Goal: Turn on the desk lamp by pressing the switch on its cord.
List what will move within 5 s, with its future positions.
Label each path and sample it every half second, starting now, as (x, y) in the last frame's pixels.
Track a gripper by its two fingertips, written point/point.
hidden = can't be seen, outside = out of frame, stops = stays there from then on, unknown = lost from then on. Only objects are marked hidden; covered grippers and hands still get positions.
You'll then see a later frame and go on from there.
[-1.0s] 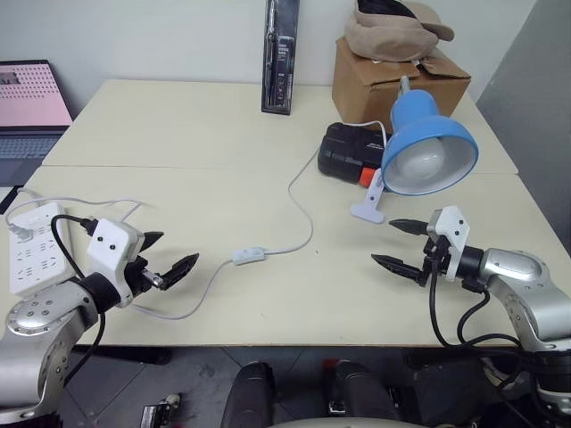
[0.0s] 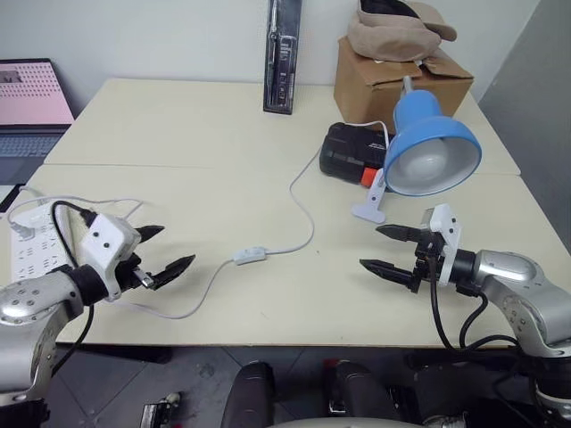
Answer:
white inline cord switch: (250, 256) (249, 256) (249, 256) (252, 252) (277, 235) (307, 221) (307, 218) stops
left gripper: (165, 227)/(195, 255) (220, 239)/(235, 271) (237, 247)/(247, 275) (242, 250)/(249, 263) (266, 231)/(275, 245) (295, 218)/(305, 232) (295, 217)/(305, 230) stops
right gripper: (375, 229)/(359, 260) (370, 246)/(352, 279) (371, 244)/(352, 277) (371, 242)/(352, 274) (344, 234)/(330, 247) (310, 226)/(303, 215) (307, 222)/(300, 207) (304, 221)/(295, 207) (303, 220)/(297, 211) (305, 220)/(299, 214) (307, 219)/(301, 206)

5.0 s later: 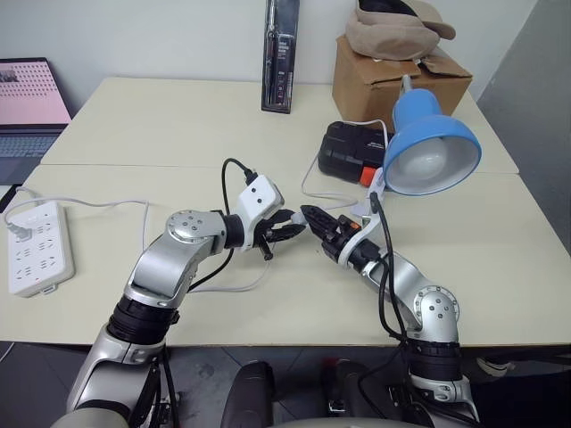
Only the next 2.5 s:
white inline cord switch: (308, 215) (309, 216) (309, 216) (309, 216) (300, 212) (290, 225)
left gripper: (295, 213)/(306, 226) (296, 214)/(307, 227) (297, 214)/(307, 227) (297, 214)/(307, 227) (288, 210)/(298, 223) (280, 222)/(288, 234)
right gripper: (307, 219)/(301, 206) (308, 219)/(302, 206) (306, 219)/(300, 213) (307, 219)/(301, 208) (314, 230)/(306, 220) (368, 225)/(340, 247)

